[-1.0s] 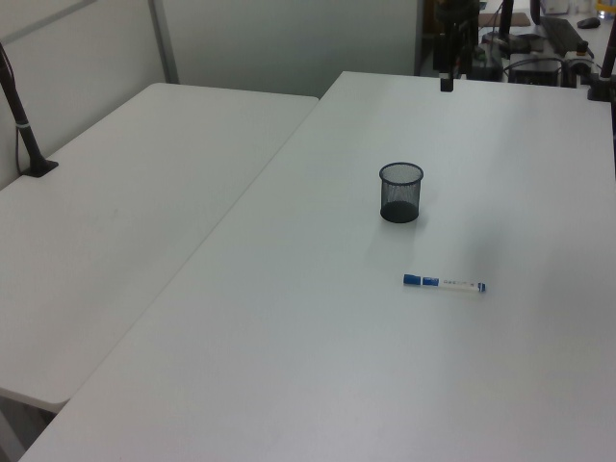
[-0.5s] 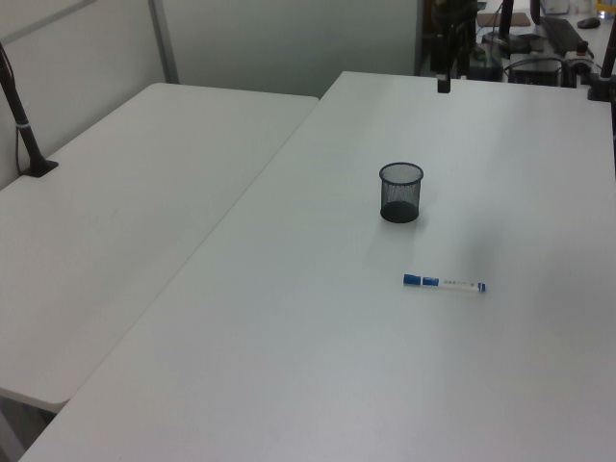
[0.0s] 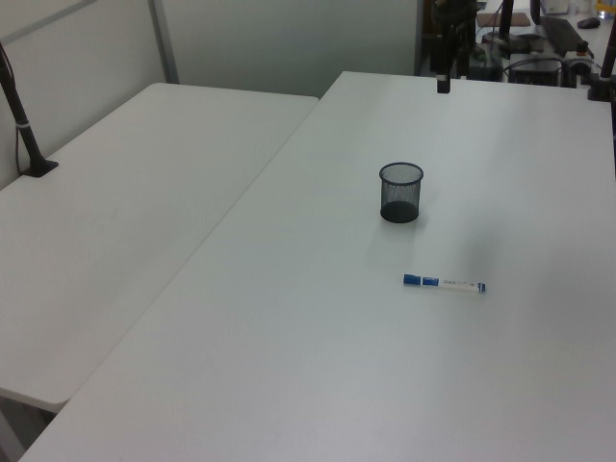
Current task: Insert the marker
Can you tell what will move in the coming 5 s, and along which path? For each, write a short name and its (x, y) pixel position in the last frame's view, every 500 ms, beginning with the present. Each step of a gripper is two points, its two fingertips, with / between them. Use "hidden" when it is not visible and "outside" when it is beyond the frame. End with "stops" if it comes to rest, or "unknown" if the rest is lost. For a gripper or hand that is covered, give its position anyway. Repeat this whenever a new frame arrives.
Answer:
blue and white marker: (444, 283) (444, 283) (444, 283) (444, 283) (444, 283) (444, 283) (444, 283) (443, 284) (425, 254) (406, 164) (382, 135)
gripper: (462, 77)/(444, 93) (460, 82)/(443, 99) (456, 91)/(441, 109) (433, 142)/(424, 164) (416, 209)/(413, 236) (422, 250)/(423, 276) (424, 275)/(425, 292) (424, 284)/(424, 289) (407, 259)/(407, 264) (389, 157)/(387, 161) (369, 122)/(366, 125)

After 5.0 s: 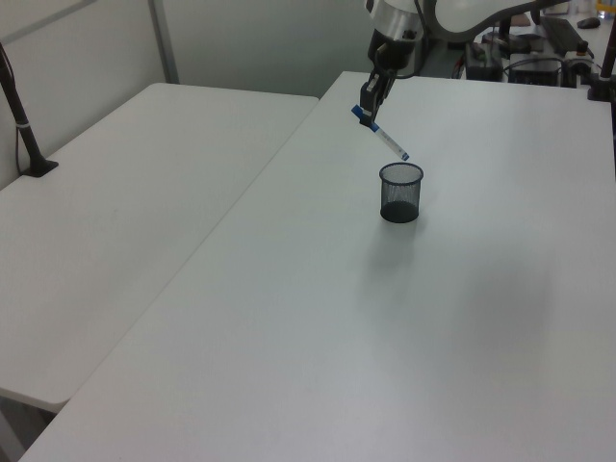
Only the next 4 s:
blue and white marker: (380, 133) (379, 141) (385, 150) (388, 159) (395, 183) stops
gripper: (368, 121)/(365, 124) (367, 128)/(364, 131) (375, 138)/(372, 141) (380, 139)/(375, 145) (385, 128)/(374, 140) (428, 108)/(413, 124) (472, 85)/(457, 103) (474, 78)/(459, 96) (474, 76)/(458, 93)

